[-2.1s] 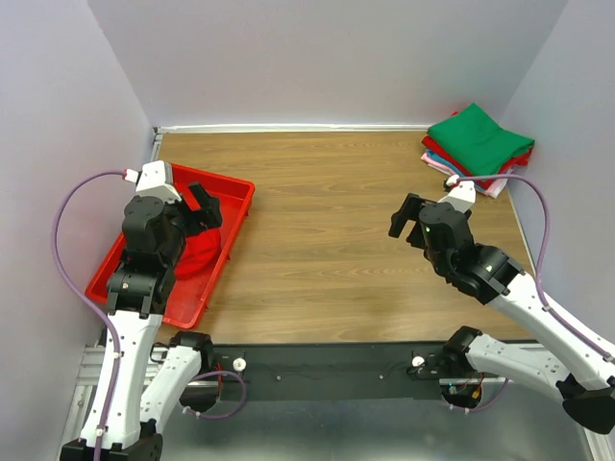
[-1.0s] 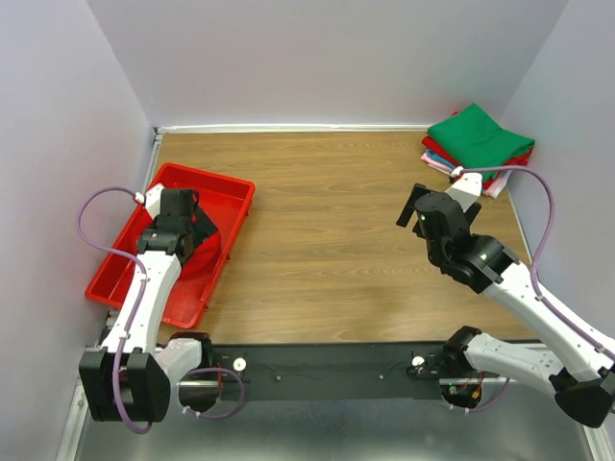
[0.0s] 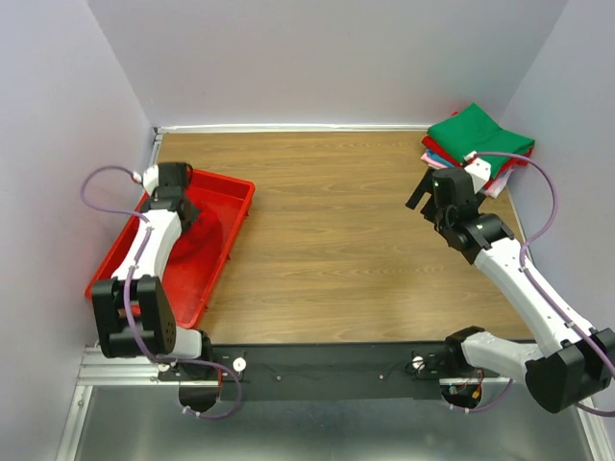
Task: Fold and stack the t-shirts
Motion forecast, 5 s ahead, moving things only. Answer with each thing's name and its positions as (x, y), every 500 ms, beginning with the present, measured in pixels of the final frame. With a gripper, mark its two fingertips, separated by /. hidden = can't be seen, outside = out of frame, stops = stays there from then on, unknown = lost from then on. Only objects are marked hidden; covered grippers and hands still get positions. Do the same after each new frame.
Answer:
red t-shirt: (193, 235) (241, 177) (317, 187) (357, 242) (358, 238) (359, 237) (363, 231) (363, 213) (352, 201) (348, 204) (348, 204)
robot's left gripper: (186, 220)/(186, 220) (199, 114)/(199, 114) (292, 114)/(303, 114) (309, 221)/(335, 222) (306, 273)/(332, 279) (304, 284)/(328, 289) (321, 271)/(321, 271) (318, 202)/(318, 202) (310, 166)/(314, 166) (303, 205)/(324, 209) (327, 274)/(340, 278)
robot's right gripper: (417, 195)/(447, 211) (422, 191)/(452, 208) (433, 183)/(463, 201) (429, 198)/(459, 213) (425, 237)/(453, 254) (420, 256)/(444, 270) (423, 269)/(423, 269) (399, 266)/(399, 266) (346, 261)/(354, 263) (359, 238)/(381, 248) (388, 231)/(409, 244)

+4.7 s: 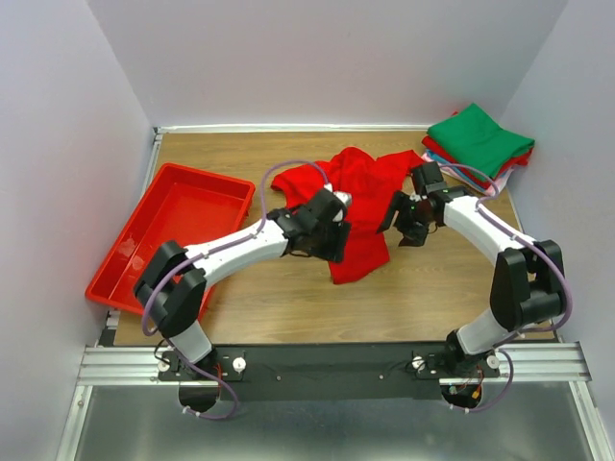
red t-shirt: (348, 204) (348, 204) (348, 204) (348, 203) (339, 196) (332, 201) (332, 202) (332, 202) (332, 203) (331, 202) (333, 188)
robot's left gripper: (324, 252)/(341, 257) (332, 280)/(344, 283) (331, 283)/(343, 287) (339, 280)/(340, 280) (307, 245)/(307, 245) (276, 246)/(276, 246) (262, 242)/(262, 242) (260, 245)/(260, 245) (260, 244)/(260, 244) (260, 243)/(260, 243) (257, 192)/(257, 192)
robot's right gripper: (377, 232)/(398, 244) (390, 235)/(411, 247) (393, 233)/(413, 246) (393, 232)/(414, 245) (398, 224)/(418, 236) (399, 196)/(419, 205) (419, 186)/(433, 195) (425, 202)/(436, 209) (424, 202)/(434, 208) (425, 203)/(425, 203) (433, 185)/(433, 185)

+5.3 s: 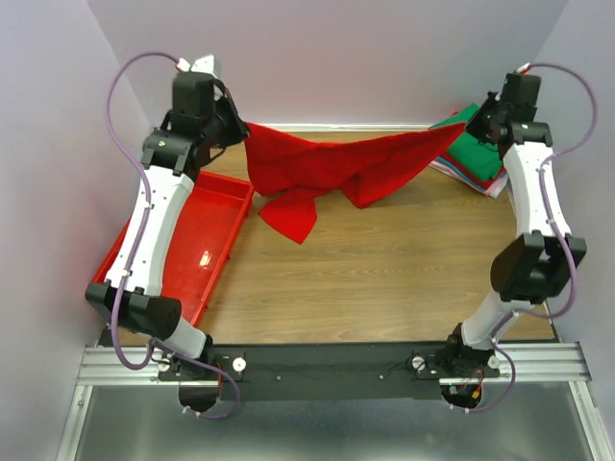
red t-shirt: (338, 170) (364, 143) (376, 127) (375, 110) (375, 109) (381, 153) (384, 210) (372, 232) (360, 254) stops
robot's left gripper: (245, 127)/(245, 127) (217, 70)/(217, 70) (208, 40)/(208, 40) (264, 37)/(264, 37) (222, 16)/(222, 16) (176, 66)/(176, 66) (211, 32)/(211, 32) (302, 93)/(319, 93) (309, 139)/(333, 140) (284, 218)/(309, 218) (283, 233)/(307, 232)
robot's right gripper: (465, 128)/(465, 128) (549, 72)/(549, 72) (575, 52)/(575, 52) (503, 69)/(503, 69) (557, 46)/(557, 46) outside outside (493, 147)/(508, 156) (472, 147)/(499, 161) (433, 206)/(457, 220) (422, 224)/(445, 240)

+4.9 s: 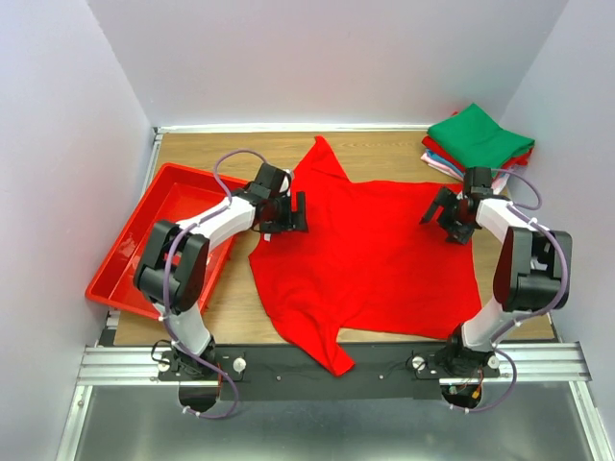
red t-shirt: (360, 255) (363, 247) (366, 231) (366, 228) (366, 228) (368, 227) (367, 213) (365, 205) stops
robot's left gripper: (282, 231)/(307, 230) (291, 221)/(314, 219) (296, 190)/(319, 188) (287, 182)/(311, 181) (281, 226)/(306, 225) (283, 227)/(308, 227) (285, 201)/(308, 199) (284, 182)/(308, 182) (270, 210)/(297, 212) (268, 266)/(290, 269) (274, 281)/(291, 284)
robot's right gripper: (422, 222)/(445, 238) (426, 213)/(450, 228) (431, 199)/(454, 213) (430, 196)/(454, 211) (409, 229)/(434, 242) (404, 240)/(429, 253) (402, 226)/(427, 239) (398, 208)/(423, 221) (404, 206)/(430, 220) (412, 221)/(437, 237) (415, 228)/(440, 245)

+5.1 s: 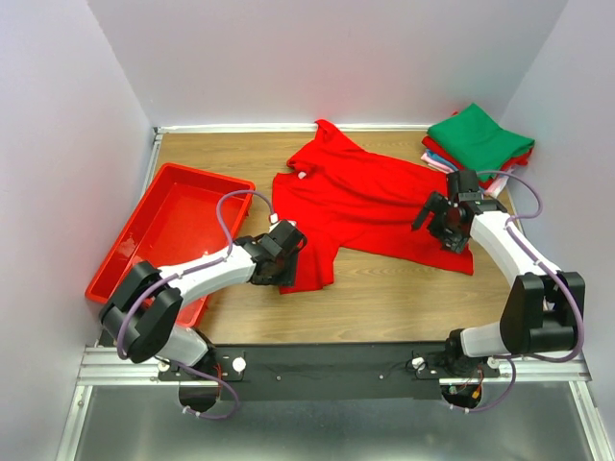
robot's left gripper: (272, 280)/(289, 283) (282, 284)/(283, 284) (281, 281)/(281, 281) (280, 270)/(280, 270) (275, 263)/(275, 263) (271, 256)/(271, 256) (270, 253)/(270, 253) (264, 257)/(264, 257) (264, 258)/(264, 258) (282, 212)/(282, 212) (289, 173)/(289, 173)
robot's right gripper: (415, 230)/(441, 246) (417, 231)/(443, 248) (446, 234)/(470, 255) (456, 253)/(474, 270) (459, 265)/(471, 277) (465, 270)/(465, 270) (461, 282)/(461, 282) (458, 287)/(458, 287) (455, 292)/(455, 292) (452, 277)/(452, 277) (451, 251)/(451, 251)

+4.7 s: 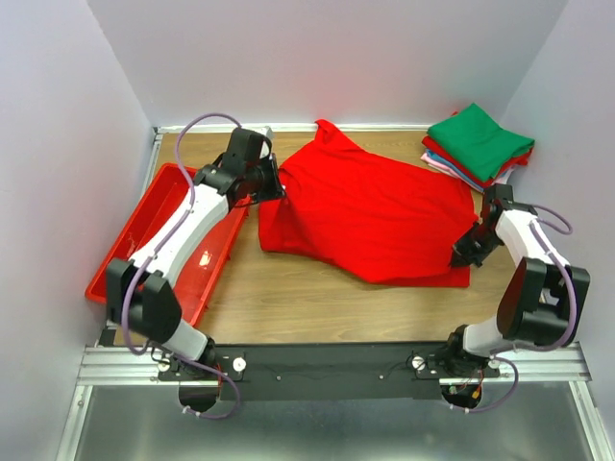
red t-shirt: (367, 211) (368, 206) (368, 201) (368, 201) (369, 200) (369, 199) (369, 199) (366, 205) (361, 224) (358, 232) (358, 232)
robot's left gripper: (285, 194)/(285, 194) (289, 161)/(289, 161) (293, 154)/(293, 154) (288, 152)/(288, 152) (292, 152)/(293, 152) (284, 162)/(300, 160) (297, 202)/(313, 202) (294, 219)/(309, 220) (286, 236)/(302, 237) (285, 239)/(295, 239) (288, 234)/(288, 234)
robot's right gripper: (452, 266)/(452, 266) (451, 244)/(451, 244) (455, 238)/(455, 238) (462, 240)/(462, 240) (464, 236)/(464, 236) (460, 200)/(481, 221) (420, 220)/(442, 237) (417, 232)/(438, 249) (412, 255)/(432, 276) (412, 263)/(432, 284) (412, 261)/(433, 282)

